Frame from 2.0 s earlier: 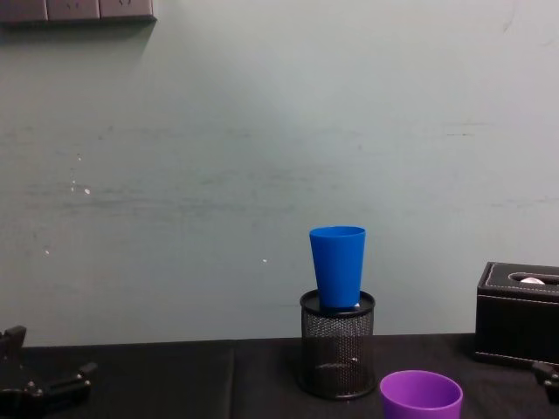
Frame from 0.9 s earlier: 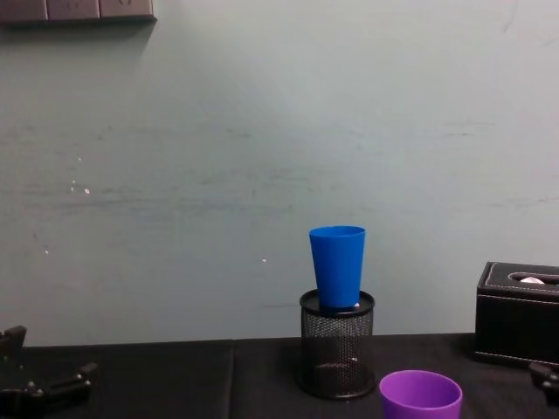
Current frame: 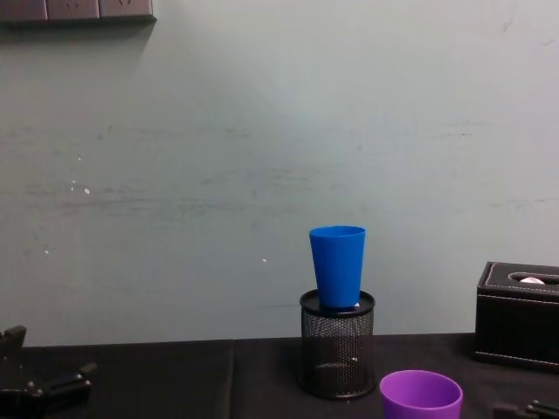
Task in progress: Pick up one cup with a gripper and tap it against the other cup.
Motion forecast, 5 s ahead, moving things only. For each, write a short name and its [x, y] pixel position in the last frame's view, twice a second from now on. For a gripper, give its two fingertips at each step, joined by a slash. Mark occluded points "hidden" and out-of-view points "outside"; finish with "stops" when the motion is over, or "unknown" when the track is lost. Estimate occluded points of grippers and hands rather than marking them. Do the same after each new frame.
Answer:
purple plastic cup: [421, 402] [421, 402] [421, 401] [420, 401] [420, 401] [420, 401] [420, 401] [420, 401] [423, 396] [434, 344] [436, 282]
robot's right gripper: outside outside/[451, 398] outside/[422, 389] outside/[422, 389] outside/[417, 393] outside/[416, 393] outside/[416, 393] outside/[416, 393] [389, 417]/[418, 386] [401, 334]/[429, 308] [402, 268]/[429, 246]

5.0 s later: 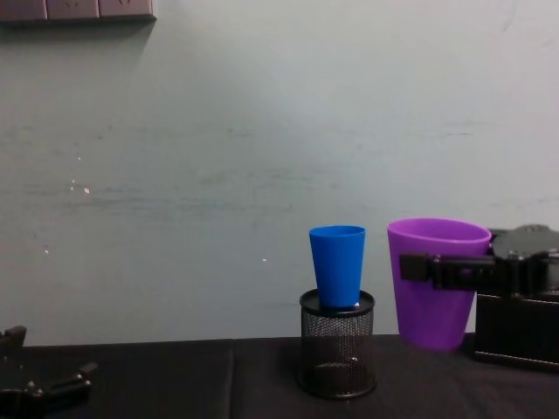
purple plastic cup: [436, 282] [427, 267] [428, 270] [428, 270] [428, 271] [428, 271] [428, 271] [411, 270] [384, 262] [365, 252] [355, 238]
robot's right gripper: [402, 268]/[429, 246] [393, 253]/[420, 231] [394, 255]/[421, 233] [394, 256]/[421, 234] [394, 256]/[421, 234] [394, 256]/[421, 234] [394, 256]/[421, 234] [376, 254]/[403, 234] [349, 249]/[379, 231] [332, 237]/[364, 224] [325, 221]/[358, 210]

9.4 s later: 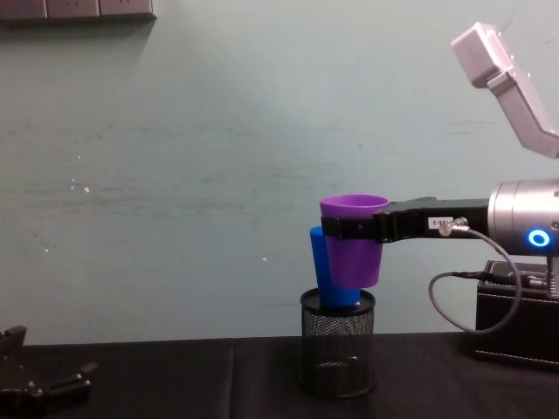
purple plastic cup: [355, 240] [361, 239] [367, 238] [373, 237] [375, 261] [377, 312] [378, 369] [376, 389] [373, 398] [379, 401] [382, 402]
robot's right gripper: [326, 226]/[359, 214] [328, 223]/[360, 212] [336, 215]/[368, 205] [341, 220]/[372, 209] [343, 246]/[372, 230] [340, 299]/[369, 274] [348, 376]/[377, 343] [346, 404]/[376, 371] outside/[372, 389] outside/[377, 385] outside/[379, 382]

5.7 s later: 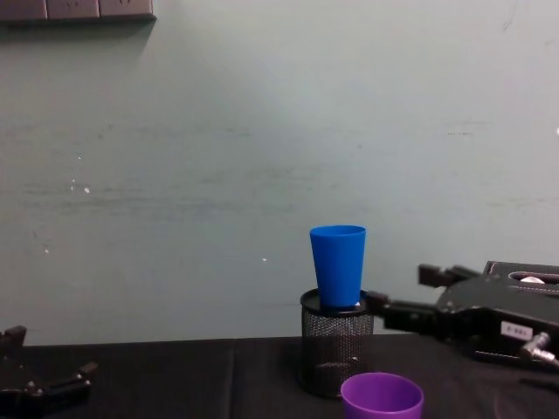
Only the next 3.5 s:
robot's right gripper: [369, 303]/[419, 274] [446, 331]/[506, 302] [442, 353]/[500, 324] stops

